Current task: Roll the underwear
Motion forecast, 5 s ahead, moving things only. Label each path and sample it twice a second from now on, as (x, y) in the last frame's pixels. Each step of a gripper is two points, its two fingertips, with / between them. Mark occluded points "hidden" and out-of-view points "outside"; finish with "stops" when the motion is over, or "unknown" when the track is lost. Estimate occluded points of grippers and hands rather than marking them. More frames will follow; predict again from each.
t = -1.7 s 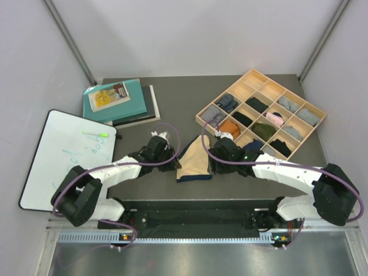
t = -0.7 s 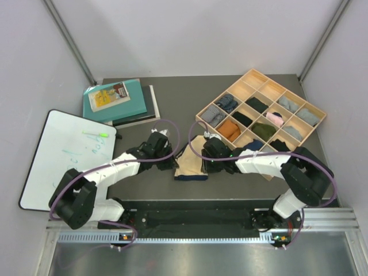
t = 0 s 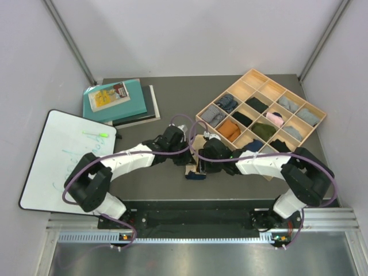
robot's left gripper: (195, 163)/(195, 163) (200, 164)/(200, 164) (203, 165)/(203, 165) (203, 164)/(203, 164) (203, 164)/(203, 164) (203, 164)/(203, 164) (185, 148)/(193, 148) (179, 151)/(186, 151) (183, 150)/(189, 150) (187, 151)/(187, 151) (189, 145)/(189, 145)
robot's right gripper: (198, 170)/(205, 169) (213, 174)/(224, 174) (204, 172)/(218, 172) (198, 170)/(210, 171) (197, 171)/(209, 172) (206, 173)/(207, 173) stops

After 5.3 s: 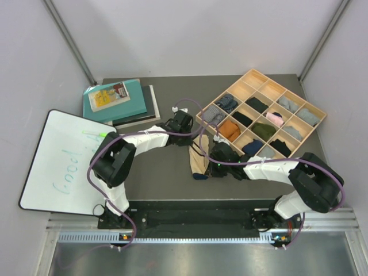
beige underwear with navy trim: (199, 158) (199, 158) (198, 158) (198, 158) (198, 158) (198, 161) (198, 162) (198, 166) (196, 170) stops
robot's left gripper: (189, 143)/(191, 143) (179, 157)/(191, 155) (183, 173)/(193, 170) (190, 171)/(195, 169) (194, 172)/(194, 172) (194, 174)/(194, 174) (192, 174)/(192, 174) (192, 178)/(192, 178) (188, 184)/(188, 184) stops
robot's right gripper: (206, 173)/(207, 173) (206, 174)/(206, 174) (203, 175)/(204, 175) (203, 175)/(203, 175) (206, 169)/(213, 170) (199, 159)/(209, 160) (206, 162)/(206, 162) (203, 157)/(215, 155) (190, 188)/(199, 175) (186, 196)/(194, 181) (186, 195)/(192, 184)

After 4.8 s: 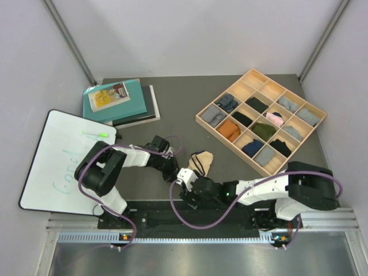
robot's left gripper: (187, 183)/(187, 183) (187, 183)/(187, 183) (177, 176)/(184, 171) (181, 172)/(189, 171) (183, 177)/(190, 177) (185, 177)/(185, 177) (186, 175)/(186, 175) (187, 175)/(187, 175) (188, 174)/(188, 174) (182, 168)/(192, 167) (182, 175)/(191, 176)
robot's right gripper: (185, 197)/(192, 183) (190, 189)/(191, 188) (190, 187)/(191, 187) (190, 188)/(190, 188) (190, 187)/(190, 187) (188, 184)/(193, 183) (198, 185)/(209, 182) (191, 183)/(204, 179) (195, 178)/(201, 176) (199, 176)/(199, 176) (198, 177)/(198, 177)

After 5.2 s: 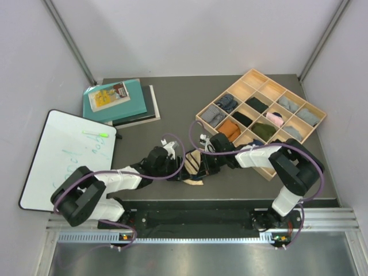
beige underwear with navy trim: (194, 167) (194, 168) (192, 171) (193, 173) (193, 175) (193, 176) (192, 177) (192, 177) (193, 176) stops
robot's left gripper: (184, 176)/(191, 176) (189, 176)/(189, 176) (184, 183)/(184, 183) (183, 187)/(183, 187) (183, 188)/(183, 188) (182, 188)/(182, 188) (179, 187)/(183, 185) (174, 175)/(184, 173) (182, 177)/(191, 178) (185, 180)/(191, 181) (188, 178)/(188, 178)
robot's right gripper: (198, 177)/(198, 177) (197, 179)/(205, 177) (191, 189)/(200, 176) (187, 195)/(192, 185) (186, 197)/(189, 187) (188, 193)/(189, 189) (187, 190)/(187, 190) (190, 188)/(191, 188) (192, 186)/(192, 186) (192, 184)/(193, 184) (192, 178)/(199, 176)

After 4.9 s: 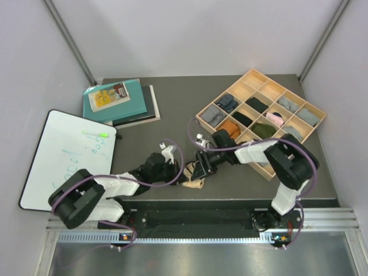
beige underwear with navy trim: (194, 175) (194, 173) (194, 172) (195, 172) (195, 172) (195, 173) (195, 174) (193, 179) (191, 179) stops
robot's left gripper: (188, 179)/(188, 179) (189, 178)/(189, 178) (189, 178)/(189, 178) (180, 175)/(190, 175) (181, 177)/(188, 177) (188, 177)/(188, 177) (190, 177)/(190, 177) (186, 182)/(186, 182) (183, 183)/(183, 183) stops
robot's right gripper: (191, 179)/(197, 178) (199, 181)/(209, 179) (199, 179)/(204, 178) (202, 178)/(202, 178) (202, 178)/(202, 178) (201, 178)/(201, 178) (204, 176)/(215, 173) (195, 181)/(205, 170) (189, 196)/(194, 184) (189, 194)/(193, 184) (190, 186)/(190, 186)

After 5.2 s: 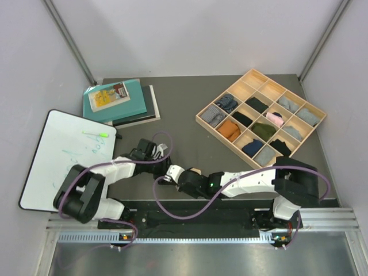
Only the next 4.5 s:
robot's left gripper: (177, 183)/(182, 180) (171, 176)/(177, 173) (176, 182)/(184, 181) (178, 184)/(186, 184) (183, 180)/(186, 180) (186, 178)/(187, 178) (188, 176)/(189, 176) (188, 176)/(189, 176) (179, 171)/(188, 171) (174, 179)/(183, 179)
robot's right gripper: (189, 187)/(189, 187) (189, 188)/(189, 188) (188, 188)/(189, 187) (188, 188)/(188, 188) (188, 188)/(188, 188) (190, 189)/(198, 181) (196, 185)/(207, 177) (197, 182)/(200, 180) (197, 180)/(197, 180) (195, 181)/(195, 181)

